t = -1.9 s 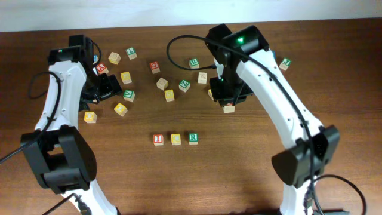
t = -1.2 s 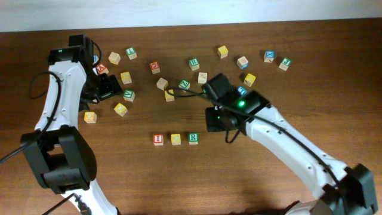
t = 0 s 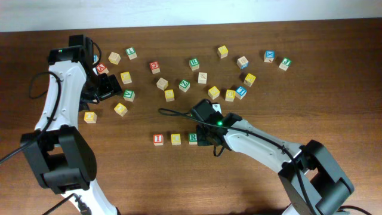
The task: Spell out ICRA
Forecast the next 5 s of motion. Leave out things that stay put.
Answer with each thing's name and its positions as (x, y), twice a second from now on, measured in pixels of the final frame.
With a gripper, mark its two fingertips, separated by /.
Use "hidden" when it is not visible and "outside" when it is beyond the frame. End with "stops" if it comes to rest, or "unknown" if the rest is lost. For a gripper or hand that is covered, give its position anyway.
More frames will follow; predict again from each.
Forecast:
robot's left gripper: (90, 108)/(118, 96) (90, 108)/(118, 96) (90, 108)/(118, 96) (90, 108)/(118, 96) (90, 108)/(118, 96) (90, 108)/(118, 96) (91, 100)/(118, 88) (98, 106)/(123, 94) (112, 124)/(144, 119) (122, 135)/(138, 132) (133, 134)/(133, 134)
robot's right gripper: (205, 135)/(211, 135) (205, 137)/(212, 136) (202, 137)/(214, 135) (201, 128)/(216, 126) (250, 106)/(282, 113) (274, 110)/(306, 123) (272, 112)/(304, 121) (265, 115)/(296, 123) (259, 118)/(288, 127) (244, 122)/(267, 128) (244, 124)/(244, 124)

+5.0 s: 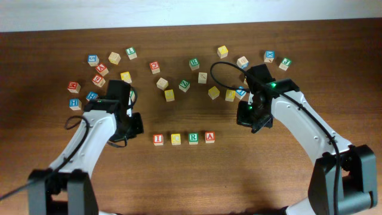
red letter A block: (209, 137) (209, 137) (209, 137) (209, 137) (208, 137) (206, 137) (201, 137) (199, 138) hidden hidden hidden
red letter I block: (158, 140) (158, 140) (158, 140) (159, 140) (161, 139) (163, 139) (167, 140) (171, 140) stops
robot's left gripper: (133, 134)/(133, 134) (136, 140)/(136, 140) (139, 141)/(139, 141) (143, 143)/(143, 143) (151, 141)/(151, 141) (154, 142)/(154, 142) (162, 142)/(162, 142) (164, 142)/(164, 142) (166, 143)/(166, 143) (154, 127)/(154, 127) (116, 133)/(116, 133)
robot's right gripper: (244, 124)/(244, 124) (243, 128)/(243, 128) (230, 130)/(230, 130) (222, 138)/(222, 138) (217, 138)/(217, 138) (213, 140)/(214, 140) (206, 140)/(206, 140) (204, 139)/(204, 139) (206, 142)/(206, 142) (205, 156)/(205, 156) (194, 153)/(194, 153)

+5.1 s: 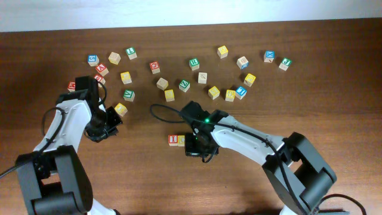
robot's left gripper: (116, 133)/(116, 133) (116, 133)/(116, 133) (116, 133)/(116, 133) (116, 133)/(116, 133) (116, 133)/(116, 133) (116, 133)/(116, 133) (116, 133)/(116, 133) (136, 132)/(136, 132) (162, 142)/(162, 142) (168, 140)/(168, 140) (165, 141)/(165, 141)
robot's right gripper: (194, 154)/(194, 154) (194, 150)/(194, 150) (192, 150)/(192, 150) (186, 152)/(186, 152) (183, 149)/(183, 149) (188, 152)/(188, 152) (188, 148)/(188, 148) (205, 146)/(205, 146) (213, 133)/(214, 133) (206, 134)/(206, 134) (208, 138)/(208, 138)

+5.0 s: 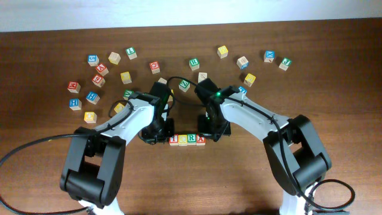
robot's left gripper: (166, 141)/(166, 141) (110, 134)/(110, 134) (96, 139)/(96, 139) (96, 139)/(96, 139) (96, 139)/(96, 139) (97, 138)/(97, 138) (117, 133)/(117, 133) (152, 137)/(152, 137) (166, 141)/(166, 141) (165, 141)/(165, 141) (128, 136)/(128, 136)
robot's right gripper: (207, 137)/(207, 137) (189, 142)/(189, 142) (179, 154)/(179, 154) (178, 151)/(179, 151) (178, 150)/(178, 150) (179, 149)/(179, 149) (195, 147)/(195, 147) (214, 139)/(214, 139) (205, 139)/(205, 139) (207, 139)/(207, 139) (202, 152)/(202, 152)

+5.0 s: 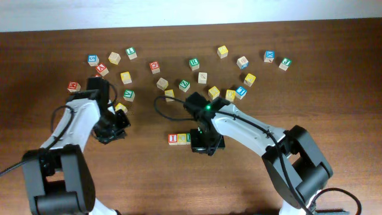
robot's left gripper: (125, 137)/(125, 137) (123, 137)/(123, 137) (123, 137)/(123, 137) (123, 137)/(123, 137) (126, 137)/(126, 137) (154, 143)/(154, 143) (166, 139)/(166, 139) (166, 138)/(166, 138) (164, 139)/(164, 139) (118, 136)/(147, 126) (97, 138)/(125, 122)
robot's right gripper: (201, 152)/(201, 152) (200, 151)/(200, 151) (200, 150)/(200, 150) (199, 149)/(200, 149) (202, 151)/(202, 151) (215, 137)/(216, 137) (209, 137)/(209, 137) (206, 137)/(206, 137) (209, 139)/(209, 139) (240, 133)/(252, 134) (273, 173)/(306, 175)

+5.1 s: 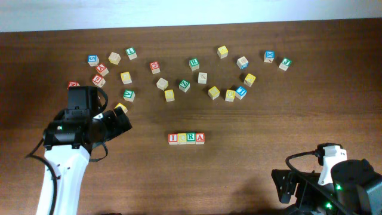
robot's left gripper: (97, 138)/(125, 122) (97, 138)/(125, 122) (97, 138)/(125, 122) (97, 138)/(125, 122) (97, 138)/(125, 122) (97, 138)/(125, 122) (97, 138)/(125, 122) (97, 138)/(125, 122) (96, 138)/(124, 123) (98, 137)/(130, 135) (94, 144)/(129, 146)
robot's right gripper: (273, 173)/(306, 175) (277, 161)/(311, 163) (265, 143)/(297, 135) (260, 136)/(291, 126) (260, 131)/(292, 123) (266, 130)/(296, 127) stops

